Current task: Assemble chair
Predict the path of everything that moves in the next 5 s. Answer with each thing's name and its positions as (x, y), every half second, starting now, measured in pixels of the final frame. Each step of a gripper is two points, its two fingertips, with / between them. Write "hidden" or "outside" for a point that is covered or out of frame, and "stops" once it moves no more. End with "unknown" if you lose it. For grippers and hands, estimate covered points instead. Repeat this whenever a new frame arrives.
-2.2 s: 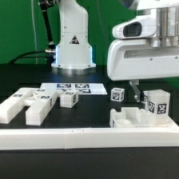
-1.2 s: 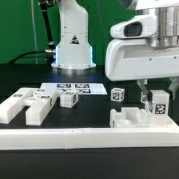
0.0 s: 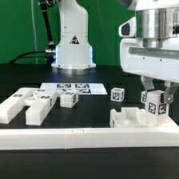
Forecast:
gripper: (154, 99)/(164, 102) (148, 97)/(176, 102) (143, 99)/(177, 99) (142, 101)/(173, 98) (147, 102)/(166, 99) (149, 101)/(164, 100) (149, 100)/(165, 101) (153, 99)/(165, 102) (149, 98)/(171, 103) (143, 98)/(177, 101) (142, 101)/(176, 99)

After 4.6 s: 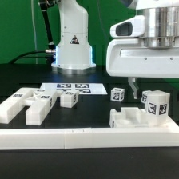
white chair leg: (157, 109) (157, 109) (157, 109) (156, 110) (155, 110) (148, 110) (145, 110) stops
white chair seat: (137, 121) (137, 121) (137, 121) (136, 121) (135, 121) (130, 120) (128, 120) stops
gripper: (142, 99)/(177, 100) (142, 101)/(175, 99) (143, 102)/(170, 98) (150, 101)/(162, 99) (149, 100)/(164, 100) (139, 100)/(154, 101) (131, 90)/(163, 93) (118, 80)/(151, 82) (101, 77)/(132, 78) (86, 74)/(117, 75) (48, 78)/(76, 78)

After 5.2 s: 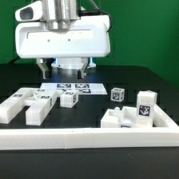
white chair backrest: (30, 102) (30, 102) (30, 102) (30, 102) (30, 102) (30, 102) (30, 102) (30, 102) (29, 103) (26, 103) (24, 103)
gripper: (50, 78)/(78, 79) (43, 83)/(68, 84) (49, 83)/(73, 84) (50, 84)/(73, 85) (51, 85)/(73, 86) (56, 89)/(79, 89) (58, 93)/(81, 93) (60, 95)/(83, 95) (62, 96)/(85, 97) (61, 98)/(83, 98) (63, 98)/(81, 98)

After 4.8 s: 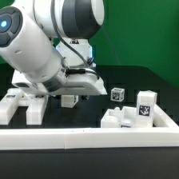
white chair leg: (70, 98) (74, 91) (77, 85) (79, 80) (79, 77) (81, 76) (83, 80) (92, 83) (100, 86) (105, 90) (110, 93)
gripper: (60, 98)/(83, 98) (67, 98)/(77, 98) (68, 95)/(78, 95) (74, 76)/(85, 76) (73, 75)/(85, 75) (75, 74)/(87, 73) (80, 73)/(94, 72) (84, 77)/(99, 77) (97, 79)/(112, 79) (105, 81)/(120, 81) (103, 84)/(118, 85)

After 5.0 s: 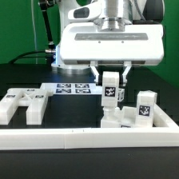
white chair seat: (128, 120) (128, 120) (129, 118) (128, 118) (126, 118) stops
white chair leg: (110, 93) (112, 98) (114, 102) (113, 103) (111, 104) (111, 104) (111, 104) (111, 104) (111, 104) (110, 104) (108, 103)
gripper: (103, 84)/(118, 85) (105, 89)/(120, 90) (107, 94)/(122, 95) (105, 97)/(120, 98) (100, 98)/(124, 99) (90, 92)/(123, 93) (89, 87)/(122, 88) (91, 91)/(124, 91) (91, 95)/(123, 94) (94, 94)/(123, 93) (101, 94)/(116, 94)

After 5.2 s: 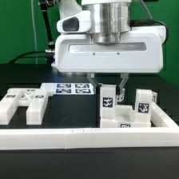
white chair leg: (143, 107) (146, 107) (149, 107) (149, 107) (149, 107) (149, 107) (149, 107) (149, 107) (149, 107) (151, 106) (153, 106)
white chair seat: (125, 118) (128, 118) (131, 118) (131, 118) (131, 118) (131, 118) (131, 118) (131, 118) (131, 118) (133, 118) (134, 117)
white chair leg: (108, 103) (111, 103) (114, 103) (115, 104) (116, 104) (116, 104) (116, 104) (116, 104) (115, 104) (116, 104) (118, 104)
gripper: (101, 94)/(116, 94) (105, 93)/(116, 96) (110, 93)/(116, 97) (108, 91)/(120, 98) (104, 92)/(129, 97) (100, 94)/(131, 96) (99, 96)/(132, 95) (108, 96)/(122, 96) (109, 96)/(123, 97) (111, 96)/(121, 98) (115, 95)/(121, 99)

